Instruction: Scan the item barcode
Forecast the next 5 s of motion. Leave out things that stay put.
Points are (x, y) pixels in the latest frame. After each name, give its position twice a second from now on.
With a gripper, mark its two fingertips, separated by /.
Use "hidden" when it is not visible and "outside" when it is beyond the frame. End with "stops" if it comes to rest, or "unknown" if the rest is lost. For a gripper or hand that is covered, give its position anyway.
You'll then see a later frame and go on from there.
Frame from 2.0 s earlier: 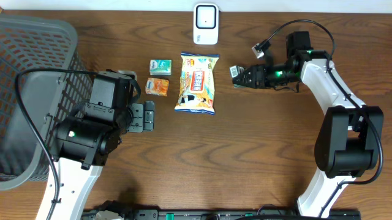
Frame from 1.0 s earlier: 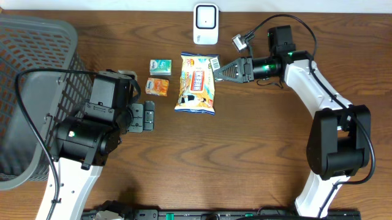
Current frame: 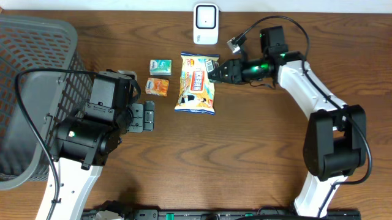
small dark green box with round white label: (212, 71) hidden hidden hidden hidden hidden (279, 91) stops
robot's right gripper: (209, 75)/(216, 77) (236, 74)/(250, 71) (255, 92)/(270, 88) (269, 89)/(284, 86) (266, 96)/(288, 90) (253, 86)/(281, 85) (278, 77)/(300, 94) (276, 75)/(294, 95) (275, 72)/(287, 95) (273, 78)/(285, 100) (273, 81)/(286, 104)

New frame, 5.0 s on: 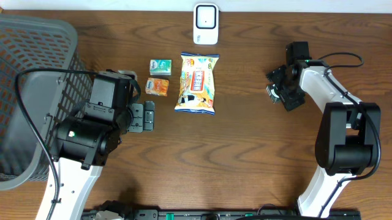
small dark green box with round white label: (277, 92) (277, 92) (276, 92) (273, 86) (269, 69) (253, 44) (226, 17) hidden hidden hidden hidden
robot's right gripper: (273, 81)/(286, 104) (276, 84)/(287, 104) (276, 85)/(285, 101) (273, 85)/(281, 97) (268, 78)/(276, 89) (251, 29)/(263, 39) (223, 2)/(236, 8) outside outside (199, 0)/outside outside

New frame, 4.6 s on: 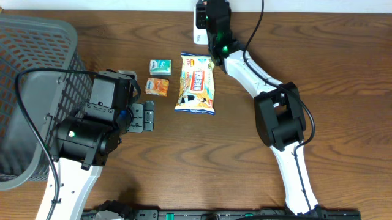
robot's right gripper: outside outside (257, 6)/(276, 10) (240, 22)/(266, 27) (232, 43)/(256, 36) (228, 54)/(249, 41) (231, 60)/(247, 49) (238, 56)/(257, 49) (234, 58)/(250, 49) (233, 59)/(246, 50) (238, 55)/(251, 51)

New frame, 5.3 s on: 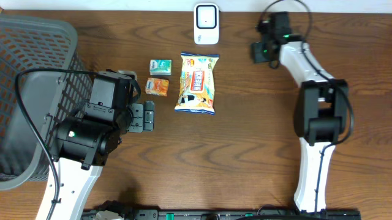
small dark green box with round white label: hidden (345, 77) (370, 92) (377, 95) (377, 95) (384, 99) hidden hidden hidden (389, 101) (389, 101)
robot's right gripper: (257, 53)/(271, 51) (327, 71)/(342, 77) (372, 87)/outside (381, 80)/outside (363, 81)/(363, 81) (375, 97)/(376, 98) (382, 102)/(385, 104) (339, 60)/(347, 71) (247, 61)/(269, 69) (204, 74)/(228, 74) (203, 80)/(227, 83)

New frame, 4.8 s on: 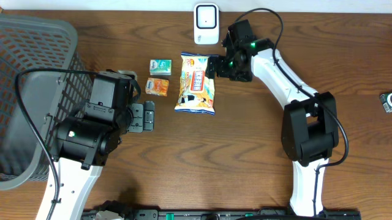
yellow snack bag with blue edges: (197, 83) (197, 83) (197, 83) (197, 83) (194, 84) (191, 86) (207, 88) (230, 97) (235, 99) (232, 98) (230, 98)
robot's right gripper: (206, 74)/(230, 77) (201, 84)/(224, 87) (198, 86)/(221, 90) (193, 89)/(216, 93) (194, 92)/(211, 95) (193, 99)/(193, 99) (212, 100)/(212, 100) (241, 91)/(241, 91) (241, 81)/(262, 81) (230, 91)/(250, 91) (231, 95)/(231, 95)

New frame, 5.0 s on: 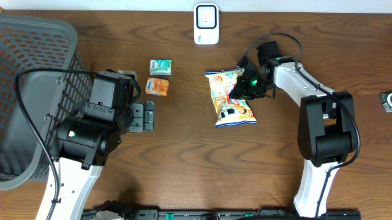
yellow snack bag with blue edges: (230, 98) (261, 86) (277, 88) (258, 96) (240, 95) (236, 97) (233, 99) (233, 100) stops
robot's right gripper: (231, 95)/(231, 95) (268, 79)/(268, 79) (281, 88)/(281, 88) (239, 92)/(247, 89) (215, 89)/(223, 86) (242, 76)/(242, 76) (224, 111)/(224, 111) (235, 88)/(235, 88) (236, 80)/(236, 80) (239, 86)/(239, 86) (227, 106)/(227, 106)

